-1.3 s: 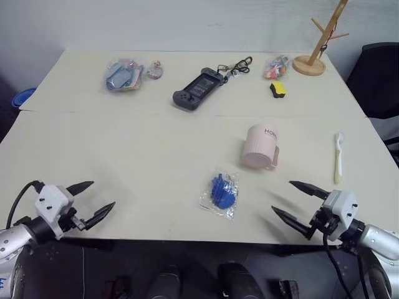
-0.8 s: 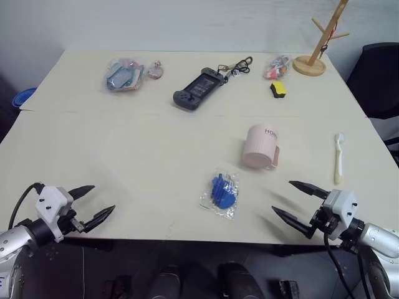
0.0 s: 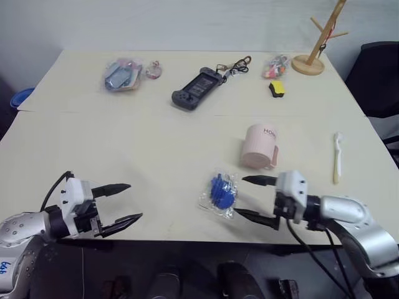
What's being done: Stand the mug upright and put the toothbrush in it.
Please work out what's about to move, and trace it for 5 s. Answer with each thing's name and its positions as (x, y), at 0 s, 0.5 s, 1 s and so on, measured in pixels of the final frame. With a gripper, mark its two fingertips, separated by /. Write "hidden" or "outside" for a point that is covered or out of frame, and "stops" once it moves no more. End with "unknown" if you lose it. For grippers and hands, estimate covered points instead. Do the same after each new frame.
blue item in clear plastic bag: (221, 193) (242, 178) (297, 162) (334, 170) (372, 179) (386, 181) (385, 179) stops
pink mug: (261, 146) (264, 147) (266, 147) (264, 147) (261, 146) (258, 146) (253, 145) (241, 146) (183, 145) (190, 150) (193, 154)
white and yellow toothbrush: (339, 158) (342, 160) (344, 161) (342, 160) (339, 159) (337, 157) (333, 155) (329, 153) (329, 153) (334, 155) (332, 155)
left gripper: (131, 186)/(143, 214) (146, 185)/(155, 215) (153, 181)/(161, 211) (138, 176)/(149, 202) (122, 170)/(136, 193) (120, 169)/(135, 191) (131, 166)/(145, 191) (133, 165)/(148, 191) (111, 166)/(130, 188) (113, 165)/(131, 188) (125, 161)/(141, 186)
right gripper: (242, 178)/(233, 209) (252, 175)/(247, 190) (303, 170)/(298, 175) (338, 182)/(322, 190) (373, 194)/(346, 205) (346, 191)/(323, 202) (299, 168)/(288, 176) (253, 147)/(253, 151) (198, 126)/(196, 129) (244, 144)/(233, 158) (324, 180)/(301, 195)

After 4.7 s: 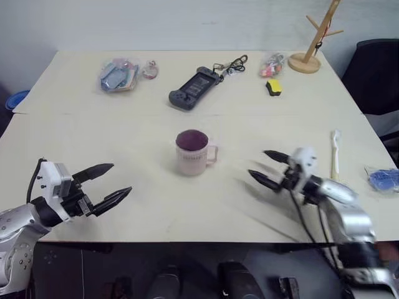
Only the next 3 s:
white and yellow toothbrush: (335, 156) (330, 154) (335, 156) (319, 143) (238, 95) (192, 115) (196, 135)
left gripper: (114, 164)/(132, 188) (132, 159)/(147, 185) (140, 158)/(154, 184) (134, 162)/(150, 188) (128, 158)/(145, 181) (120, 163)/(138, 183) (114, 166)/(133, 187)
right gripper: (262, 151)/(247, 170) (365, 199)/(336, 211) (323, 158)/(325, 163) (314, 145)/(313, 148) (240, 105)/(234, 109) (201, 117)/(192, 130) (214, 123)/(201, 149)

